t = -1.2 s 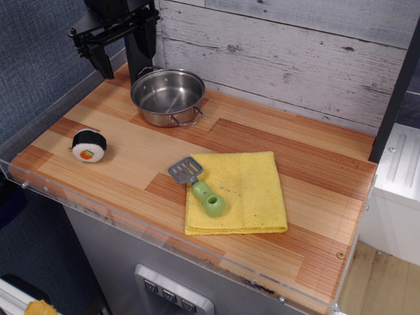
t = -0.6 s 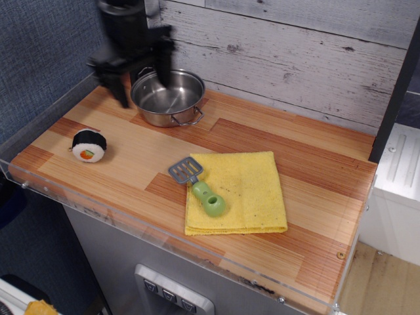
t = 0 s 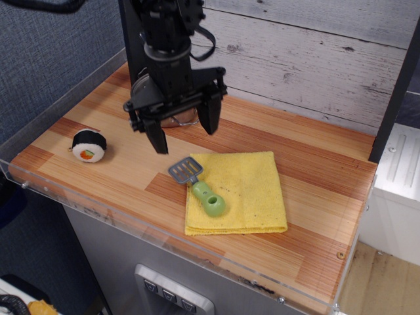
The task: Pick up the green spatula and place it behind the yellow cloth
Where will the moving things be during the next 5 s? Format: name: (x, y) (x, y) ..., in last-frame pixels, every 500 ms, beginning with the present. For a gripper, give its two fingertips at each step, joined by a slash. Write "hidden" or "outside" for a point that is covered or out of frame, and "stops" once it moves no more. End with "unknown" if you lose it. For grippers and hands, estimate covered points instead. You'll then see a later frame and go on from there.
green-handled spatula: (198, 187) (198, 187) (198, 187) (198, 187) (199, 187) (203, 170) (223, 135) (268, 114) (301, 120) (305, 126) (310, 131)
black robot gripper: (163, 154)/(211, 135) (171, 189)/(225, 173) (178, 220)/(234, 207) (189, 218)/(233, 208) (199, 217)/(231, 210) (205, 200)/(234, 192) (226, 164)/(256, 155) (276, 142)/(304, 134) (311, 148)/(338, 140) (311, 154)/(344, 145) (311, 160)/(351, 150)

